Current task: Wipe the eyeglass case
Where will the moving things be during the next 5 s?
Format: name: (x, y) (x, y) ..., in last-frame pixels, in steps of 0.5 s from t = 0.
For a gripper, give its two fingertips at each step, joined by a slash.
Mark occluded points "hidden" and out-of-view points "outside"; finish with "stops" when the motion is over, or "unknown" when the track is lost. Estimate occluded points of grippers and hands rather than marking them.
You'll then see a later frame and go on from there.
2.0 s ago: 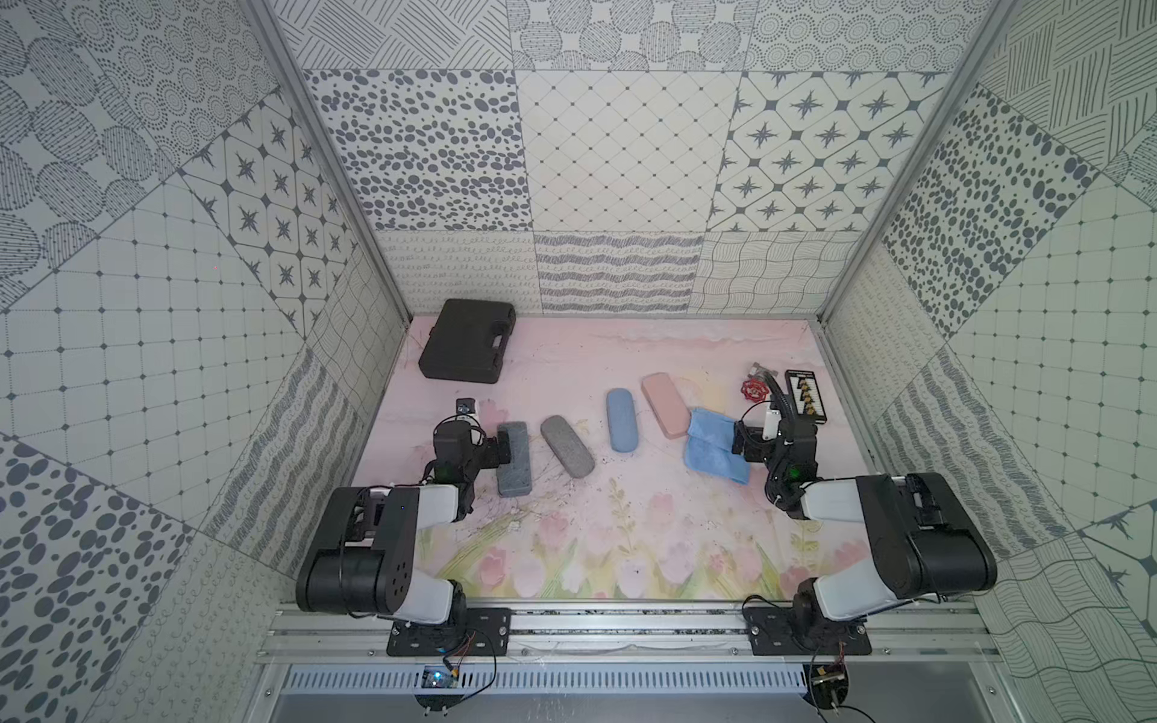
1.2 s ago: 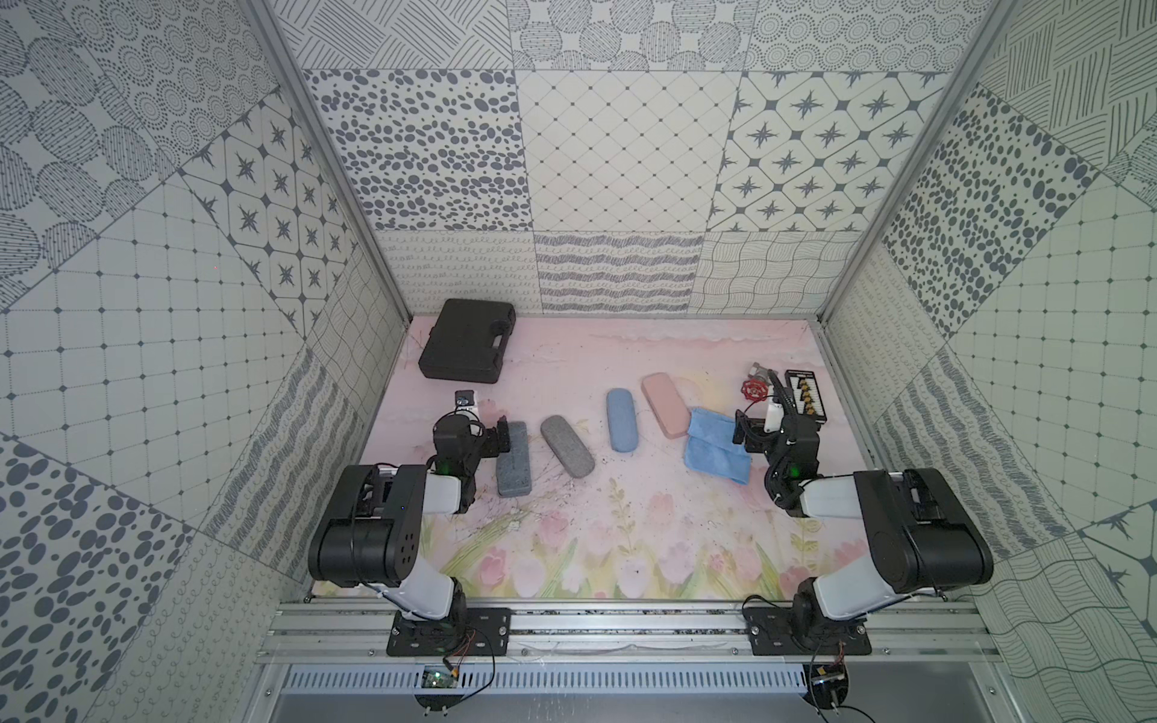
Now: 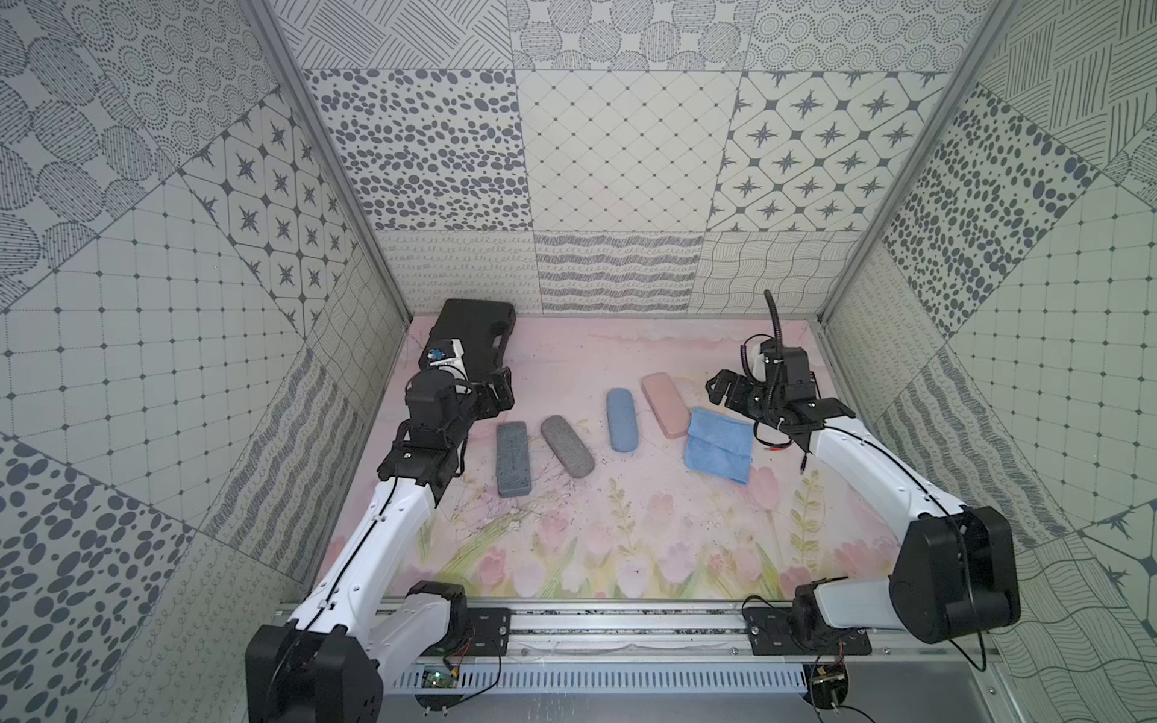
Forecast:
blue eyeglass case: (622, 419) (622, 419) (622, 419) (622, 419) (624, 422) (634, 438) (643, 454) stops
pink eyeglass case: (665, 405) (665, 405) (665, 405) (665, 405) (665, 405) (665, 405) (665, 405) (665, 405) (667, 407) (687, 419) (688, 428)
blue cloth: (718, 445) (718, 445) (718, 445) (718, 445) (718, 445) (718, 445) (718, 445) (718, 445) (720, 445) (734, 454) (739, 459)
robot's left gripper: (464, 380)/(508, 371) (503, 388)/(537, 378) (531, 408)/(562, 398) (533, 412)/(564, 403) (531, 412)/(562, 401) (534, 413)/(560, 404) (564, 423)/(590, 416) (620, 421)/(648, 421) (644, 446)/(670, 453) (681, 452)/(704, 458) (683, 462)/(702, 466)
robot's right gripper: (706, 385)/(743, 400) (663, 404)/(704, 413) (619, 408)/(653, 412) (609, 413)/(642, 417) (610, 411)/(634, 408) (626, 435)/(649, 428) (634, 452)/(669, 446) (691, 416)/(728, 422) (653, 406)/(689, 406) (675, 410)/(705, 413) (679, 414)/(709, 420)

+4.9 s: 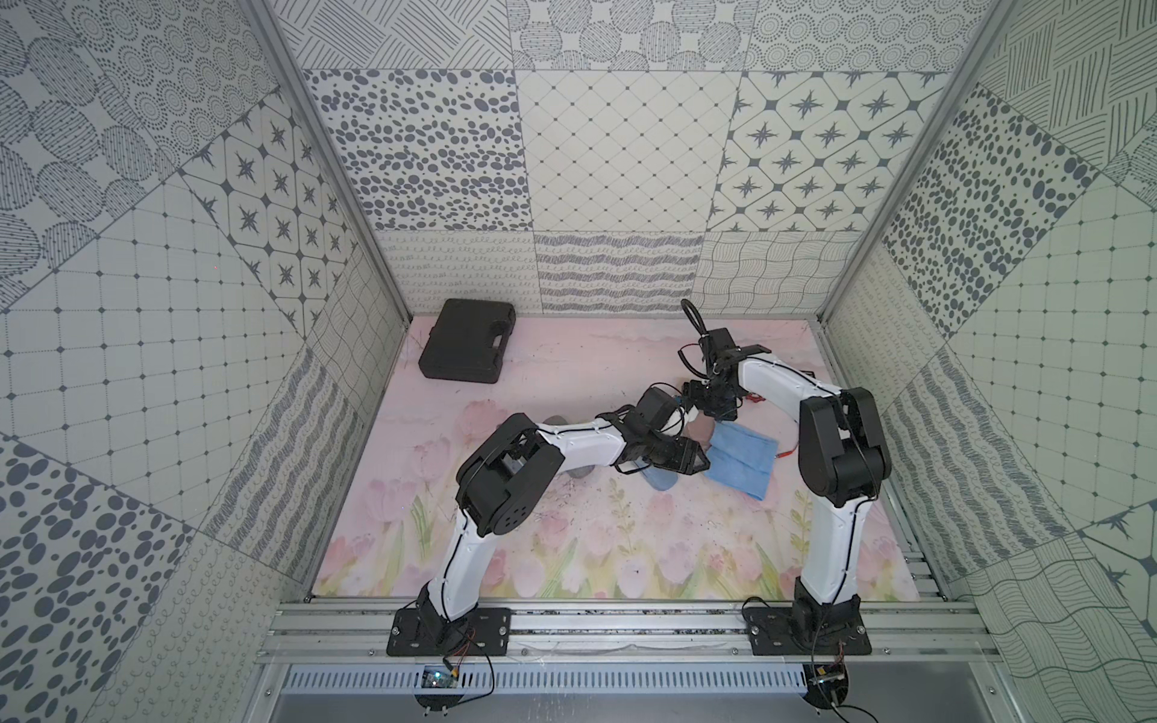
blue eyeglass case: (647, 457) (625, 448) (598, 446) (588, 445) stops
pink eyeglass case: (692, 427) (673, 436) (669, 438) (670, 439) (674, 439) (677, 437) (675, 437) (670, 438) (666, 444) (664, 455) (661, 467)
blue cloth: (739, 459) (739, 461) (739, 461) (741, 461) (744, 461) (745, 446) (743, 440) (740, 441) (734, 442) (727, 443) (719, 444)
robot's left gripper: (689, 463)/(709, 467) (643, 461)/(662, 461) (617, 456)/(641, 453) (648, 453)/(688, 453) (654, 451)/(694, 453) (652, 445)/(675, 453) (646, 438)/(681, 457) (662, 440)/(698, 456) (633, 456)/(657, 473) (626, 475)/(648, 498) (627, 475)/(647, 499)
robot's right gripper: (681, 412)/(710, 417) (652, 433)/(682, 439) (658, 430)/(695, 441) (728, 443)/(770, 458) (734, 461)/(753, 470) (747, 438)/(752, 440) (745, 439)/(749, 442) (740, 440)/(744, 442) (736, 441)/(740, 443) (709, 451)/(714, 452) (667, 464)/(671, 467)

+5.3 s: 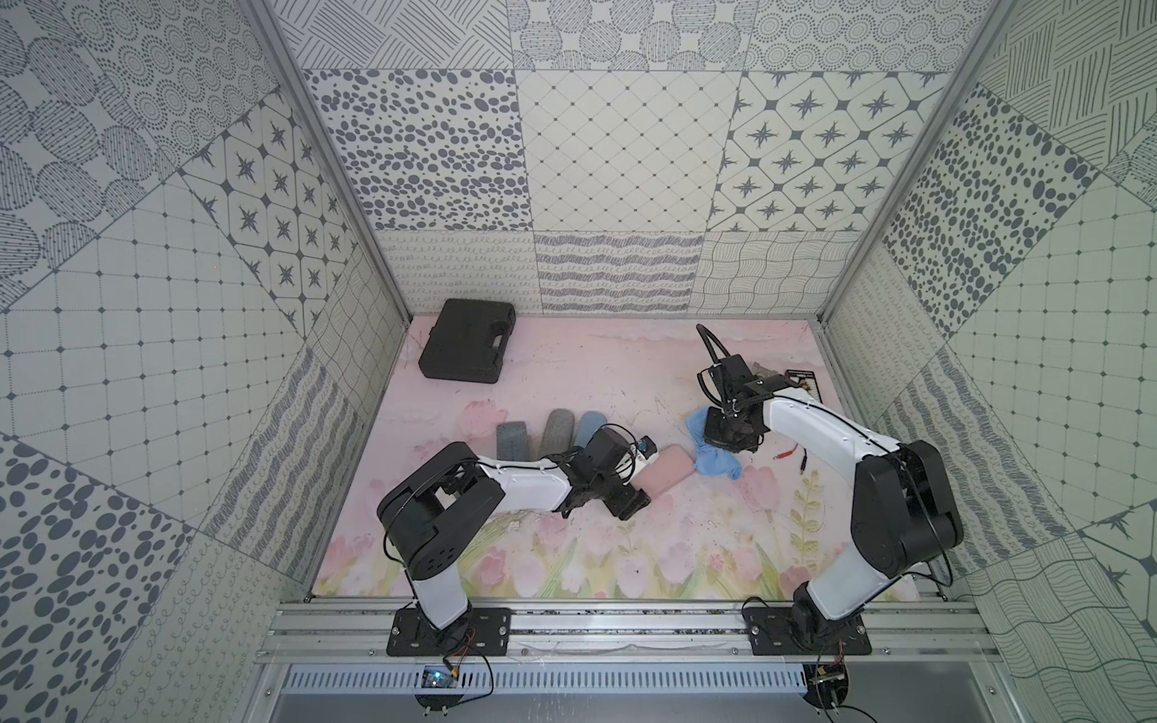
pink eyeglass case: (660, 474) (658, 477) (658, 479) (662, 479) (668, 484) (673, 488) stops
blue cloth: (714, 445) (694, 454) (671, 450) (703, 439) (675, 447) (653, 452) (656, 441) (658, 431) (673, 431) (701, 446) (709, 455)
robot's right gripper: (714, 443)/(719, 444) (699, 456)/(703, 458) (674, 451)/(678, 453) (704, 440)/(708, 440) (706, 438)/(710, 440) (666, 459)/(670, 461) (680, 446)/(684, 447) (715, 450)/(719, 451) (642, 457)/(647, 457) (712, 454)/(716, 455) (697, 455)/(702, 456)

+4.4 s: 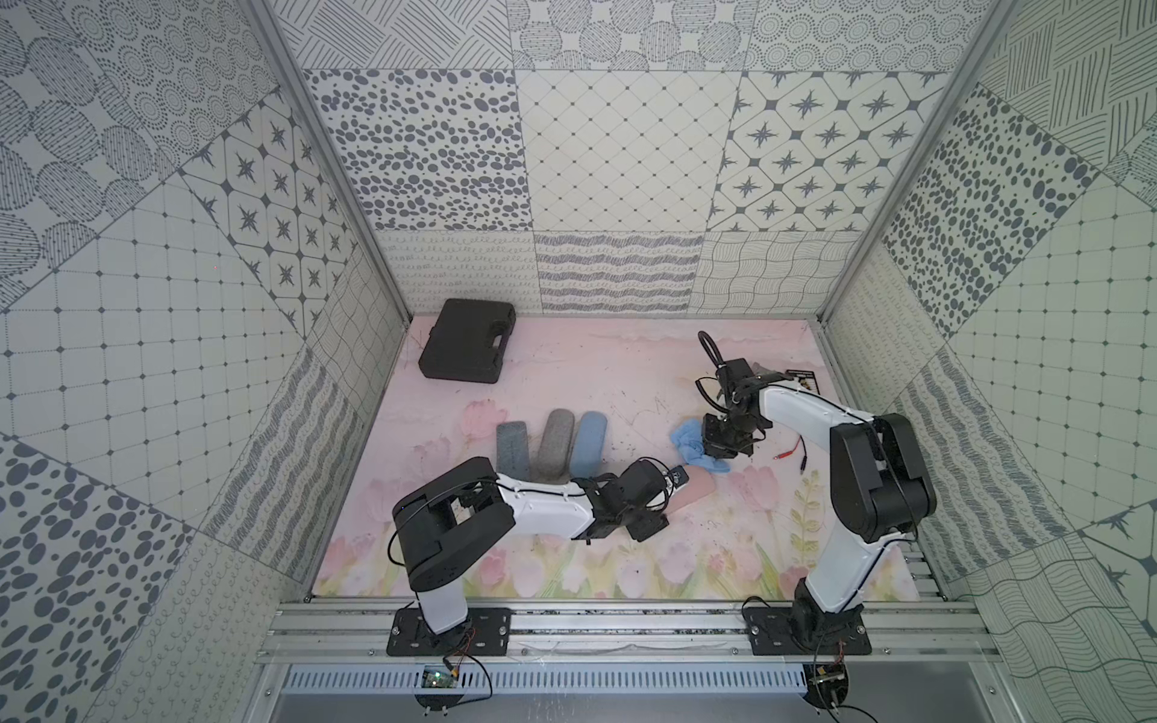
pink eyeglass case: (682, 493) (682, 491) (682, 489) (678, 480) (675, 472) stops
blue cloth: (700, 445) (707, 454) (714, 463) (708, 487) (697, 495) (691, 474) (693, 465) (703, 469) (712, 474) (703, 434) (701, 446)
robot's left gripper: (645, 486)/(662, 516) (645, 482)/(664, 511) (646, 490)/(665, 517) (644, 485)/(664, 510) (640, 480)/(664, 499) (646, 484)/(670, 503) (648, 487)/(673, 502) (650, 487)/(677, 500) (648, 495)/(679, 508) (662, 497)/(692, 506) (660, 448)/(690, 456)
robot's right gripper: (705, 456)/(709, 457) (698, 454)/(702, 454) (708, 465)/(712, 466) (712, 478)/(716, 480) (667, 503)/(670, 506) (717, 444)/(721, 446) (682, 463)/(686, 466) (738, 462)/(743, 463) (711, 472)/(715, 474) (687, 423)/(691, 424) (733, 477)/(738, 479)

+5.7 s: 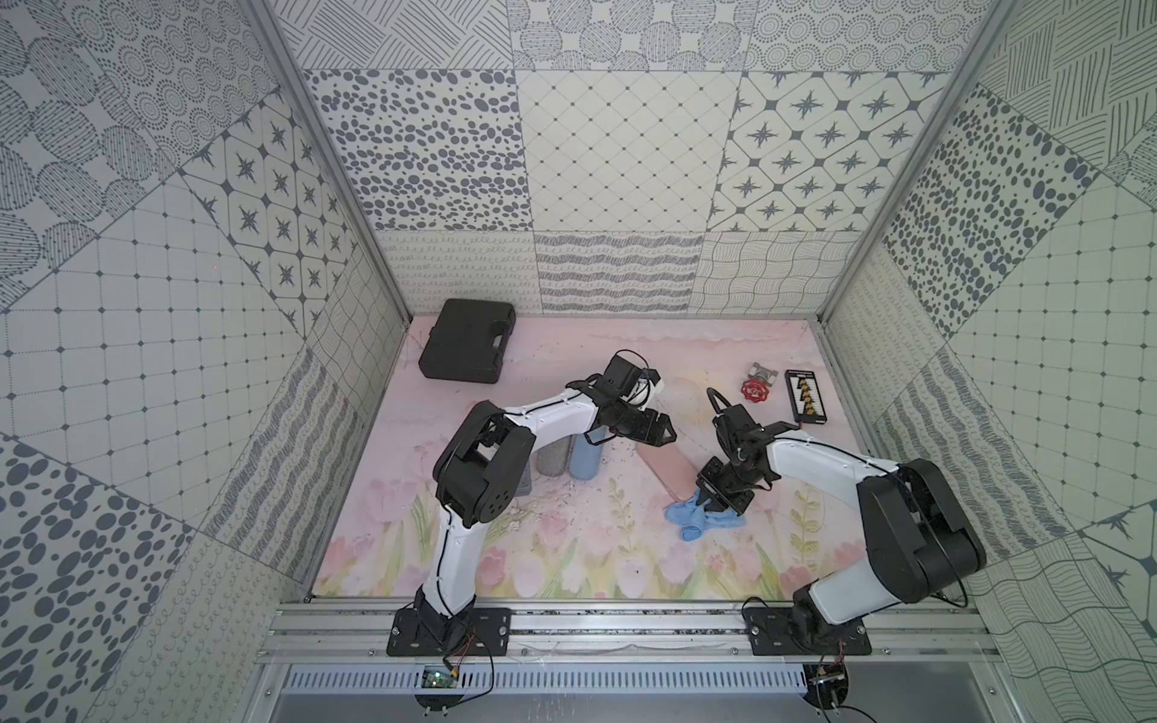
pink eyeglass case: (669, 468) (662, 437) (662, 437) (663, 436) (663, 437) (664, 442) (665, 447) (665, 452) (665, 456) (668, 465) (665, 480)
blue cloth: (703, 513) (723, 452) (725, 436) (716, 412) (711, 454) (706, 445) (702, 436) (698, 427) (707, 433) (704, 440) (700, 442)
robot's left gripper: (650, 435)/(677, 442) (644, 479)/(671, 483) (637, 447)/(667, 455) (633, 444)/(664, 456) (649, 454)/(677, 469) (634, 457)/(664, 474) (622, 460)/(655, 469) (627, 472)/(660, 480) (625, 470)/(658, 488) (631, 451)/(659, 481) (632, 445)/(658, 477)
robot's right gripper: (699, 502)/(702, 506) (724, 449)/(728, 452) (727, 431)/(732, 432) (714, 411)/(718, 412) (709, 452)/(713, 453) (723, 432)/(728, 433) (712, 394)/(717, 394) (695, 430)/(699, 430) (728, 432)/(732, 432) (702, 441)/(706, 442) (699, 441)/(703, 442)

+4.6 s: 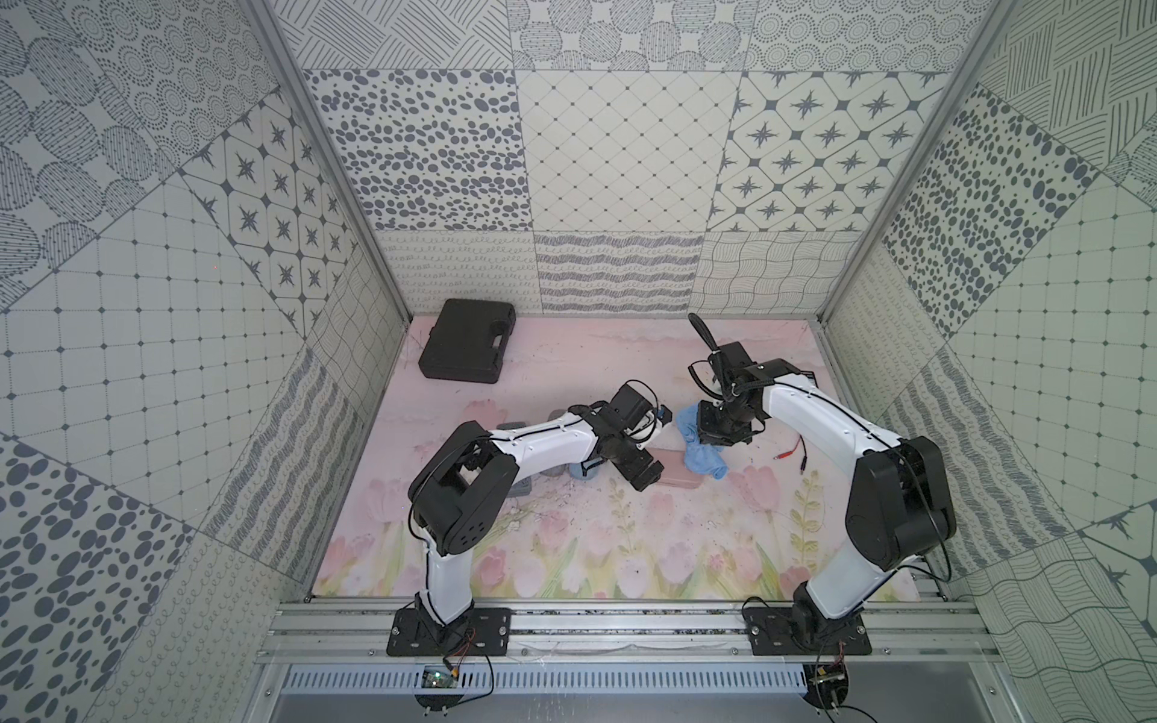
blue cloth: (701, 441) (700, 443) (730, 461) (727, 449) (701, 449) (701, 452) (690, 465) (676, 462) (691, 437) stops
robot's left gripper: (632, 449)/(659, 480) (631, 448)/(657, 479) (630, 476)/(660, 499) (625, 475)/(659, 500) (626, 470)/(655, 501) (630, 477)/(648, 501) (628, 480)/(646, 504) (627, 485)/(646, 510) (625, 483)/(643, 511) (628, 479)/(642, 510) (631, 473)/(645, 503)
robot's right gripper: (701, 441)/(705, 442) (701, 441)/(706, 442) (730, 458)/(734, 460) (727, 444)/(732, 445) (707, 448)/(712, 448) (679, 468)/(683, 470) (681, 458)/(686, 459) (712, 440)/(716, 440) (712, 453)/(716, 455) (637, 459)/(641, 459) (682, 437)/(686, 437)

